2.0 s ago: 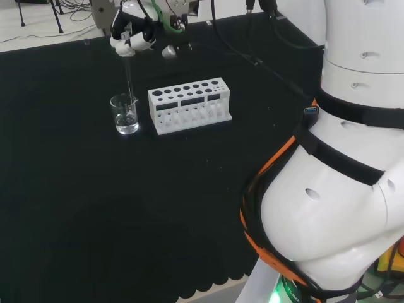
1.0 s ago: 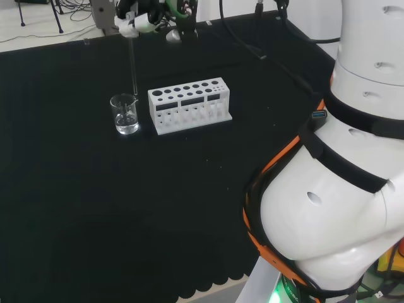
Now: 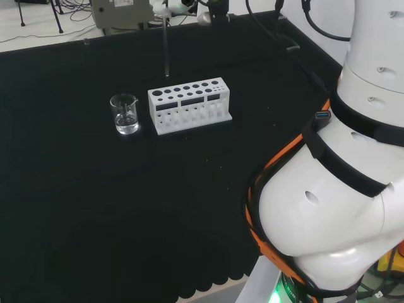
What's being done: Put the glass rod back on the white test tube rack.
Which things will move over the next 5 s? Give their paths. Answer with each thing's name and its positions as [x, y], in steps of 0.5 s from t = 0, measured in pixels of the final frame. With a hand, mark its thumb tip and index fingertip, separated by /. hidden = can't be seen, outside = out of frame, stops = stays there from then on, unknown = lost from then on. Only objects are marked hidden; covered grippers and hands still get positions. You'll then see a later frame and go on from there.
clear glass rod: [165, 35] [182, 27] [193, 23] [198, 23] [199, 22] [202, 28] [202, 37] [198, 42] [196, 45] [197, 46] [202, 48]
five-fingered robot hand: [162, 13]/[156, 6] [179, 6]/[174, 1] [191, 3]/[186, 0] [197, 2]/[192, 0] [198, 2]/[193, 0] [200, 7]/[195, 1] [201, 15]/[195, 8] [197, 21]/[191, 14] [196, 23]/[189, 16] [197, 24]/[190, 17] [202, 27]/[195, 20]

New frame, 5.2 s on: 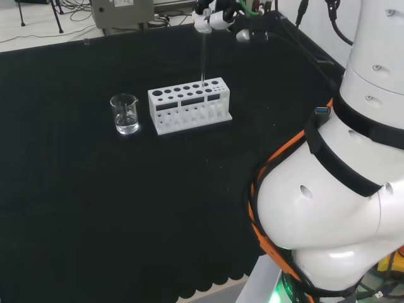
clear glass rod: [204, 49] [203, 49] [199, 48] [199, 52] [199, 58] [198, 66] [198, 68] [199, 75] [198, 78] [197, 80] [197, 82]
five-fingered robot hand: [203, 28]/[197, 21] [201, 27]/[195, 20] [198, 27]/[192, 19] [198, 30]/[191, 23] [198, 38]/[192, 31] [196, 45]/[189, 39] [196, 47]/[189, 40] [196, 54]/[189, 47] [195, 56]/[189, 49] [196, 57]/[189, 48] [198, 55]/[190, 43]

